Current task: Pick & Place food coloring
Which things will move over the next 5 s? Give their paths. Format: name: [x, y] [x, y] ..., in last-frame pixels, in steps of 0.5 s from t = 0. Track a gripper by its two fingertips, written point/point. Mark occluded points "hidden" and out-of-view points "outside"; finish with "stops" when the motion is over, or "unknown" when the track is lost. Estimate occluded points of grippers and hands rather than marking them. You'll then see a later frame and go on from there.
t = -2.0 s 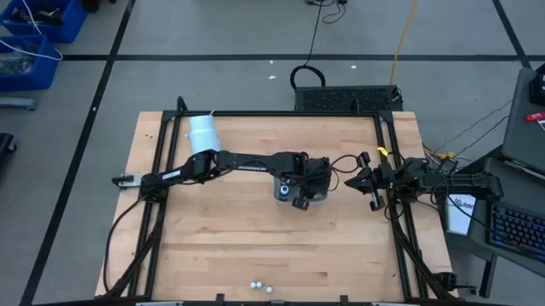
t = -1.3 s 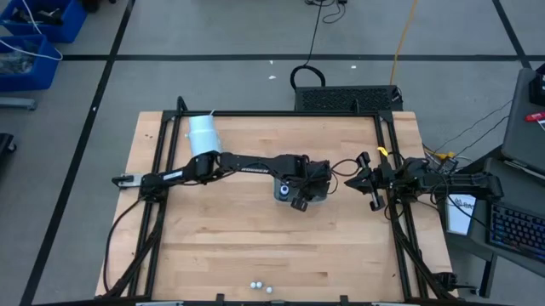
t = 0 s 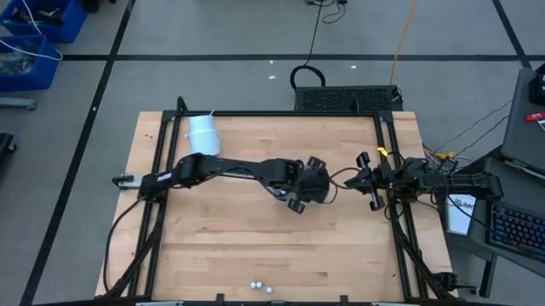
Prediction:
robot's left gripper: [320, 182]/[316, 190] [264, 149]/[265, 156] [210, 153]/[210, 153] [214, 169]/[214, 170] [216, 169]/[216, 170] stops
robot's right gripper: [345, 183]/[345, 183] [343, 184]/[343, 184] [343, 185]/[343, 185] [343, 185]/[343, 185] [342, 185]/[342, 185] [342, 184]/[342, 184] [341, 186]/[341, 186] [338, 186]/[338, 186] [333, 194]/[333, 194] [291, 237]/[291, 237] [261, 274]/[261, 274]

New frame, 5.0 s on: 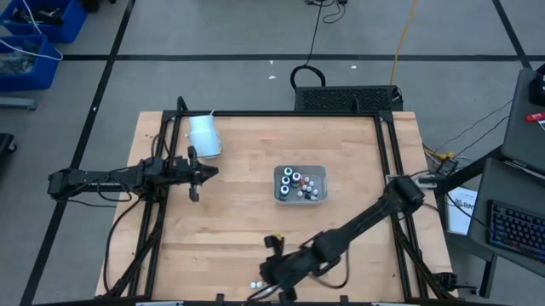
robot's right gripper: [261, 274]/[261, 274] [269, 289]/[269, 289] [271, 292]/[268, 279] [269, 295]/[266, 277] [269, 296]/[266, 279] [268, 299]/[265, 283] [268, 297]/[265, 284] [267, 296]/[265, 286] [267, 292]/[267, 289] [272, 270]/[272, 267] [304, 215]/[304, 212]

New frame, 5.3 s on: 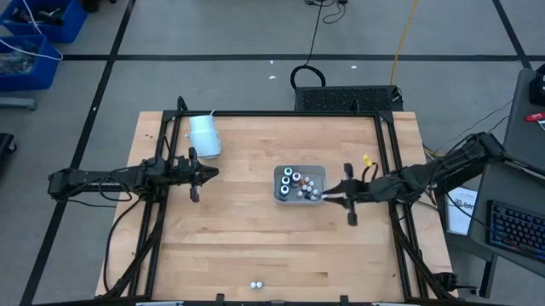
white-capped food coloring bottle: [324, 196] [331, 186] [332, 181] [323, 174] [315, 171] [312, 174] [312, 175] [312, 173] [312, 176] [307, 177] [306, 177]
robot's right gripper: [322, 197]/[322, 194] [333, 186]/[333, 183] [334, 182]/[334, 179] [328, 171]/[329, 168] [308, 170]/[309, 168] [309, 173]/[310, 171] [310, 174]/[311, 171] [309, 171]/[310, 169] [309, 177]/[311, 176] stops

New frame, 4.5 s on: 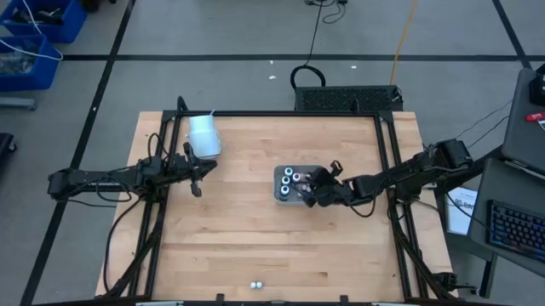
robot's left gripper: [218, 161]/[218, 164] [218, 161]/[218, 164] [218, 161]/[218, 164] [218, 162]/[218, 164] [218, 162]/[219, 164] [218, 162]/[219, 164] [218, 162]/[219, 164] [221, 176]/[221, 177] [241, 207]/[241, 207] [256, 253]/[256, 253] [261, 279]/[261, 284]
robot's right gripper: [305, 175]/[306, 174] [307, 176]/[309, 174] [306, 178]/[309, 173] [304, 173]/[307, 169] [327, 186]/[327, 186] [341, 181]/[341, 181] stops

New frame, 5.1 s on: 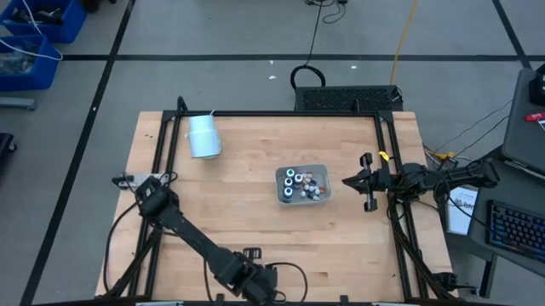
white-capped food coloring bottle: hidden hidden hidden hidden hidden hidden hidden hidden [244, 181] [235, 187] [234, 190]
robot's left gripper: [260, 281]/[259, 288] [259, 277]/[258, 294] [257, 281]/[256, 296] [253, 279]/[251, 291] [253, 280]/[252, 289] [252, 281]/[251, 286] [252, 264]/[251, 269] [251, 211]/[250, 216] [247, 179]/[245, 184] [235, 183]/[234, 187] [239, 191]/[237, 195]

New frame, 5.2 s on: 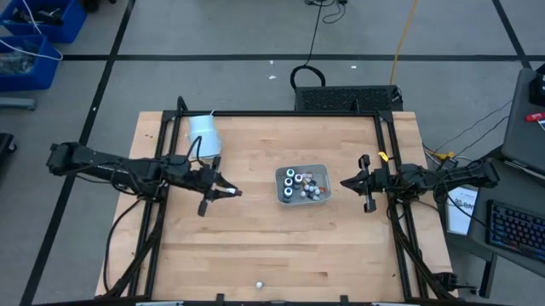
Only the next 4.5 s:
white-capped food coloring bottle: [235, 191] [271, 184] hidden hidden hidden hidden hidden hidden hidden hidden
robot's left gripper: [239, 190]/[237, 195] [271, 183]/[271, 187] [313, 178]/[313, 183] [320, 174]/[320, 178] [318, 172]/[318, 176] [318, 173]/[318, 177] [319, 179]/[319, 183] stops
robot's right gripper: [339, 185]/[339, 185] [339, 185]/[339, 185] [339, 185]/[339, 185] [339, 185]/[339, 185] [338, 184]/[338, 184] [340, 173]/[340, 173] [339, 183]/[339, 183] [333, 184]/[333, 184] [327, 185]/[327, 185] [324, 186]/[324, 186]

